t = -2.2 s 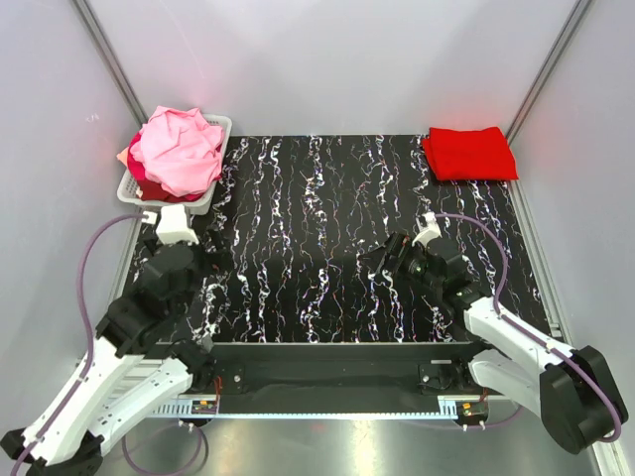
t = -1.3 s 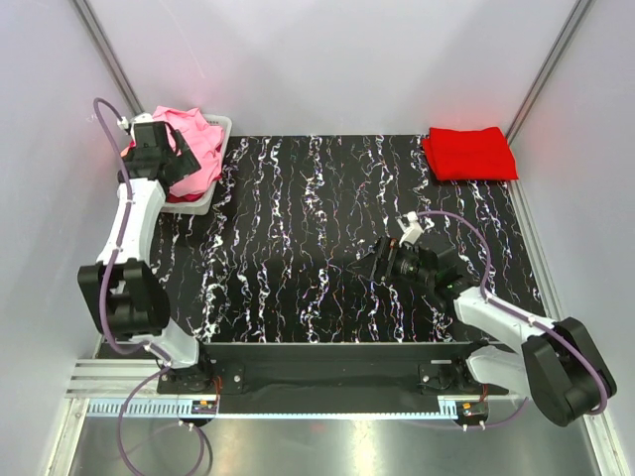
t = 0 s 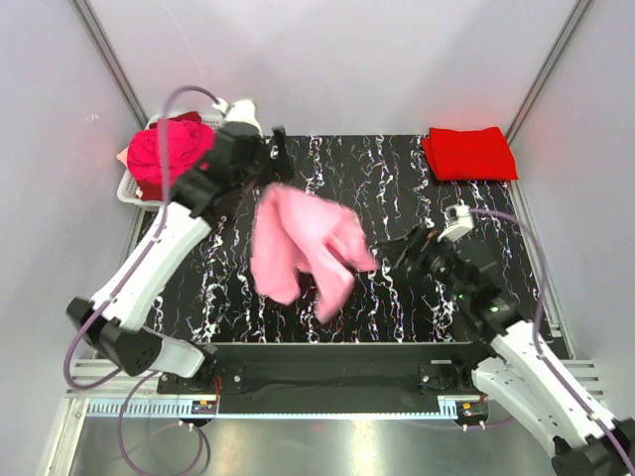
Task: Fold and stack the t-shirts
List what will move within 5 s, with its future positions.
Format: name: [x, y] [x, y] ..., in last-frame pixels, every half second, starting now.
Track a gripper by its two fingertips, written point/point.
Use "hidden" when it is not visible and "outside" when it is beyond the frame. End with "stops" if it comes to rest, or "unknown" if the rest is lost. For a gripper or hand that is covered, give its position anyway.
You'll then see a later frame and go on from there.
light pink t-shirt: [308, 246] [327, 268] [327, 268] [327, 268] [327, 268] [327, 268] [325, 268] [316, 272] [307, 278] [303, 275] [303, 275]
robot's left gripper: [253, 168]/[291, 163] [236, 241]/[272, 236] [221, 268]/[257, 264] [214, 272]/[251, 269] [214, 273]/[251, 269] [213, 273]/[250, 269] [212, 272]/[248, 269] [210, 272]/[247, 268] [221, 276]/[255, 274] [267, 319]/[297, 327] [280, 325]/[303, 332]
robot's right gripper: [378, 243]/[401, 247] [380, 294]/[405, 305] [374, 307]/[399, 317] [372, 296]/[381, 298] [352, 309]/[352, 309] [338, 305]/[360, 310] [347, 315]/[359, 317] [282, 314]/[287, 314] [337, 253]/[369, 258] [366, 275]/[399, 282] [367, 280]/[400, 286]

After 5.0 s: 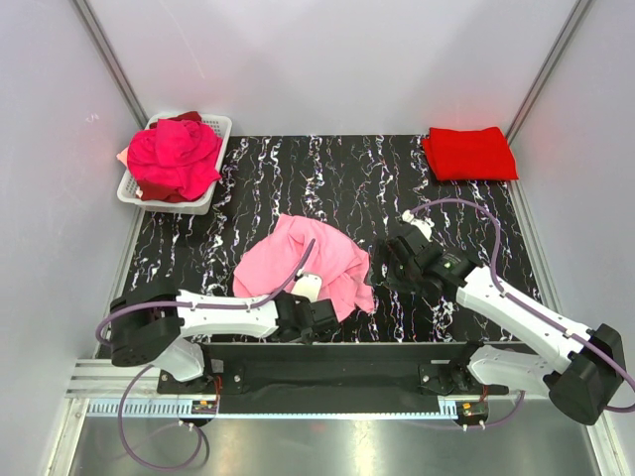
light pink t-shirt: [303, 275] [302, 271] [302, 262] [301, 278] [293, 282] [287, 276] [331, 258] [363, 259] [336, 256] [365, 248] [392, 248]
robot's left gripper: [281, 325]/[303, 331] [290, 322]/[290, 322] [256, 235]/[257, 235] [233, 270]/[234, 270] [231, 275]/[231, 275] [227, 253]/[228, 253] [223, 176]/[224, 177] [278, 153]/[278, 153] [158, 176]/[158, 177] [178, 148]/[178, 149] [293, 118]/[294, 118]
robot's right gripper: [366, 280]/[400, 286] [366, 284]/[399, 291] [358, 288]/[390, 295] [348, 297]/[377, 305] [340, 317]/[354, 321] [356, 287]/[356, 287] [456, 180]/[456, 180] [448, 185]/[448, 185] [544, 202]/[544, 202] [586, 180]/[586, 180] [450, 140]/[450, 140]

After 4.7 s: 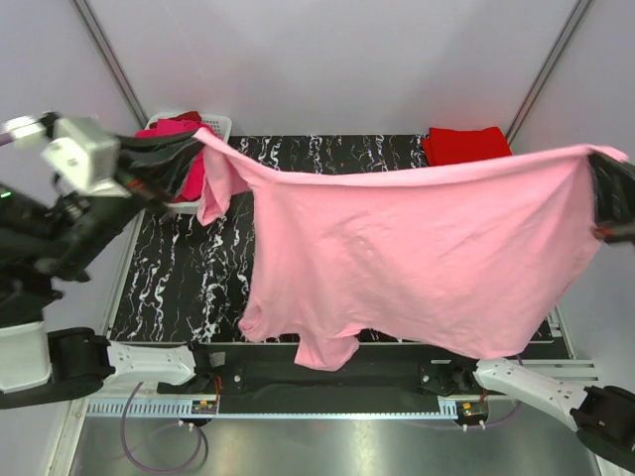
light pink t-shirt: [407, 248] [379, 248] [367, 247] [367, 246] [367, 246] [366, 247] [353, 260] [349, 265] stops
robot's left gripper: [208, 132]/[210, 133] [294, 142]/[322, 154] [262, 164]/[298, 170] [269, 266]/[299, 267] [270, 293]/[297, 289] [281, 297]/[282, 296] [251, 307]/[257, 304] [255, 239]/[283, 232] [274, 180]/[293, 178] [278, 185]/[294, 184] [287, 181]/[287, 181]
robot's right gripper: [586, 145]/[586, 145] [443, 154]/[462, 159] [420, 169]/[453, 182] [406, 244]/[436, 258] [405, 252]/[434, 266] [406, 250]/[435, 264] [409, 252]/[438, 267] [390, 269]/[416, 282] [384, 270]/[407, 283] stops

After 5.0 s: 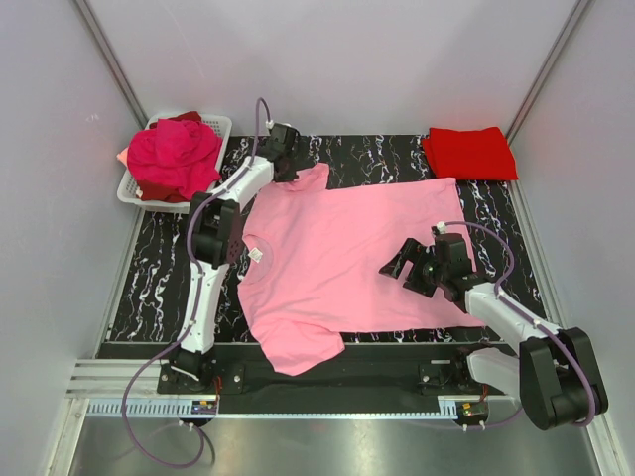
light pink t-shirt: [349, 265] [349, 263] [348, 263] [348, 263] [348, 263] [348, 262] [354, 241] [349, 241] stops
robot's left gripper: [286, 178]/[286, 178] [246, 120]/[272, 109] [230, 172]/[262, 159] [249, 334]/[277, 331] [260, 373]/[290, 372] [281, 354]/[281, 354] [250, 258]/[250, 258] [228, 233]/[228, 233] stops
robot's right gripper: [381, 271]/[403, 283] [380, 271]/[402, 283] [380, 270]/[402, 282] [381, 269]/[403, 281] [384, 267]/[406, 280] [419, 266]/[443, 289] [439, 290]/[457, 323] [440, 299]/[452, 323] [428, 313]/[437, 331] [426, 318]/[436, 335] [430, 322]/[430, 322]

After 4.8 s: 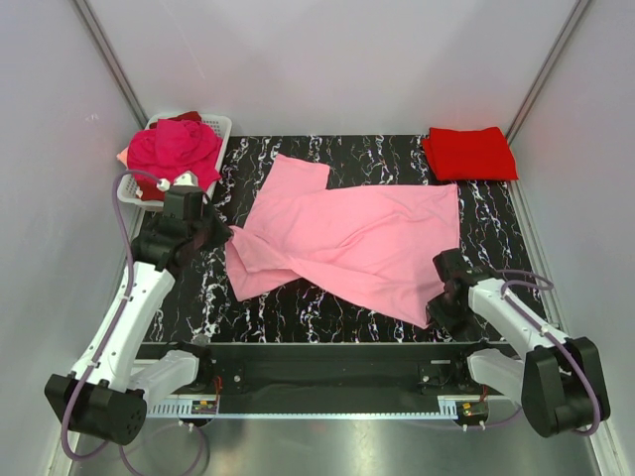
light pink t-shirt: [348, 241] [347, 248] [348, 258] [351, 261] [351, 251] [353, 244] [353, 243] [353, 243] [353, 243] [353, 243] [349, 237]
robot's left gripper: [230, 231]/[230, 231] [232, 258]/[232, 258] [256, 315]/[257, 315] [258, 297]/[258, 297] [257, 244]/[257, 244] [261, 225]/[262, 225] [260, 217]/[266, 217] [220, 237]/[251, 228] [236, 305]/[260, 289] [248, 279]/[249, 279] [234, 245]/[234, 245]
robot's right gripper: [430, 324]/[431, 325] [444, 294]/[444, 294] [471, 298]/[471, 298] [455, 313]/[455, 313] [456, 284]/[456, 284] [466, 272]/[466, 272] [464, 269]/[468, 276] [479, 237]/[494, 269] [456, 260]/[469, 291] [448, 270]/[462, 301] [432, 298]/[445, 321]

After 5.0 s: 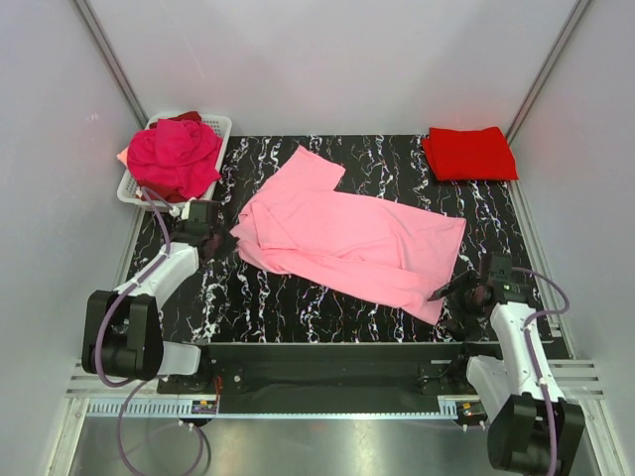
light pink t-shirt: [348, 237] [347, 237] [346, 236] [338, 238] [338, 252] stops
robot's left gripper: [234, 245]/[234, 245] [234, 245]/[234, 244] [227, 245]/[227, 245] [219, 255]/[219, 254] [237, 302]/[245, 296] [230, 294]/[247, 284] [253, 289]/[270, 279] [269, 281]/[269, 281] [257, 280]/[270, 273] [261, 297]/[274, 290] [270, 290]/[271, 290]
robot's right gripper: [430, 299]/[443, 322] [424, 315]/[434, 330] [430, 316]/[430, 316] [457, 287]/[457, 287] [457, 272]/[470, 297] [452, 249]/[469, 279] [441, 254]/[460, 281] [438, 259]/[457, 285] stops

